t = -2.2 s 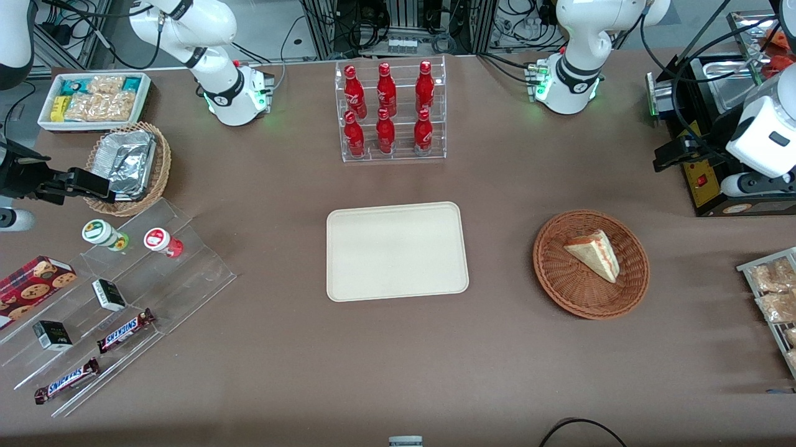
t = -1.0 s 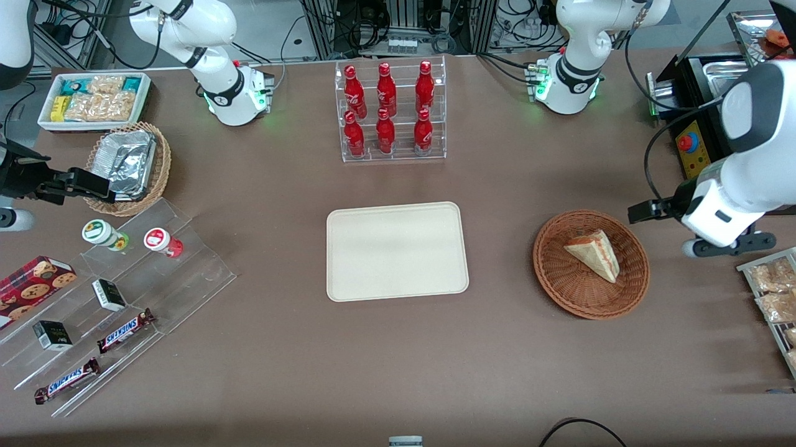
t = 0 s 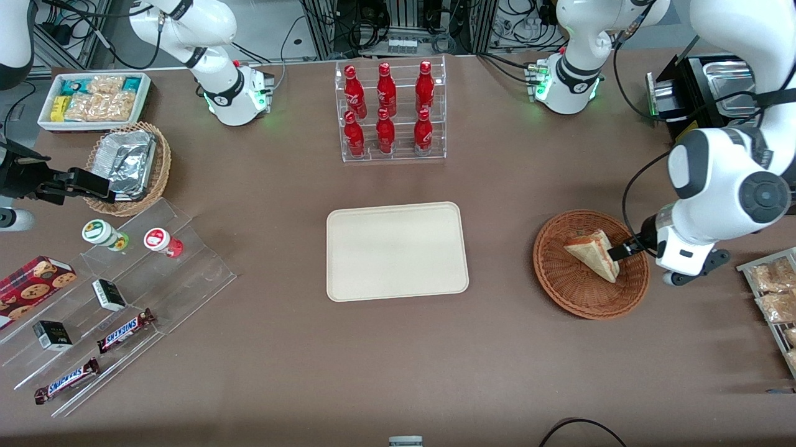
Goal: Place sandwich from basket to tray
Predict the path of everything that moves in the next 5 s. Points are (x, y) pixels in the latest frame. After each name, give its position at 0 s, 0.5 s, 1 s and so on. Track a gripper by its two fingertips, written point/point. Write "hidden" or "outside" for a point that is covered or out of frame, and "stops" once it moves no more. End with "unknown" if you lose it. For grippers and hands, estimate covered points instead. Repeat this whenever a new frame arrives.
triangular sandwich: (595, 255) (595, 255) (595, 255) (595, 255) (595, 255) (595, 255) (592, 245) (561, 244) (509, 246) (456, 247) (414, 246)
gripper: (612, 254)/(644, 237) (603, 256)/(627, 233) (600, 252)/(620, 227) (592, 255)/(610, 230) (585, 256)/(602, 231) (586, 249)/(594, 238) (590, 236)/(594, 231) (558, 231)/(563, 228) (504, 227)/(509, 225) (451, 227)/(456, 226) (407, 227)/(412, 227)

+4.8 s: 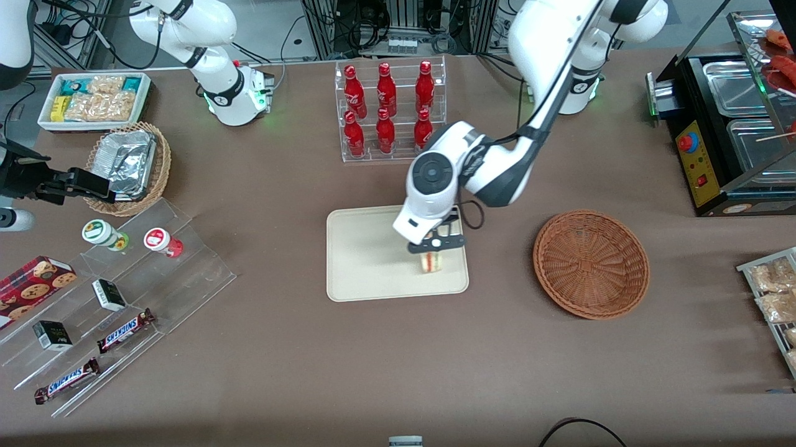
triangular sandwich: (430, 246) (403, 246) (398, 249) stops
gripper: (426, 227)/(431, 227) (399, 229)/(404, 228) (393, 232)/(398, 231) (392, 234)/(397, 233) (394, 235)/(399, 234) (395, 236)/(400, 235) (385, 239)/(409, 234) (381, 235)/(416, 228) (412, 224)/(454, 222) (494, 236)/(537, 236) (572, 228)/(615, 231)

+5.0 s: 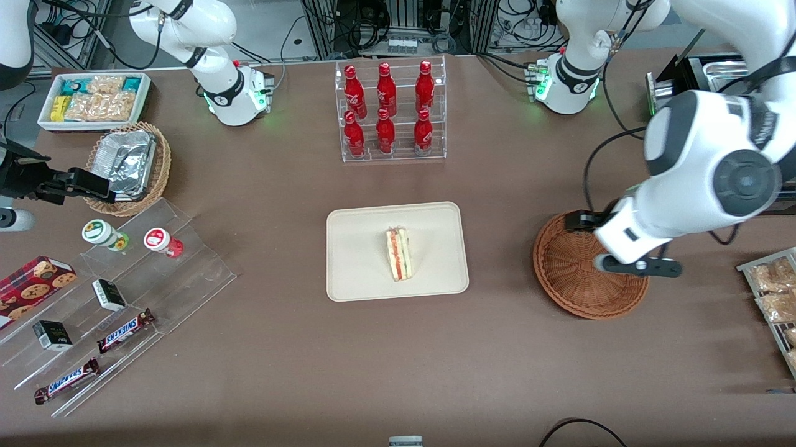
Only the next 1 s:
gripper: (571, 228)/(615, 232) (611, 217)/(656, 220) (626, 187)/(672, 190)

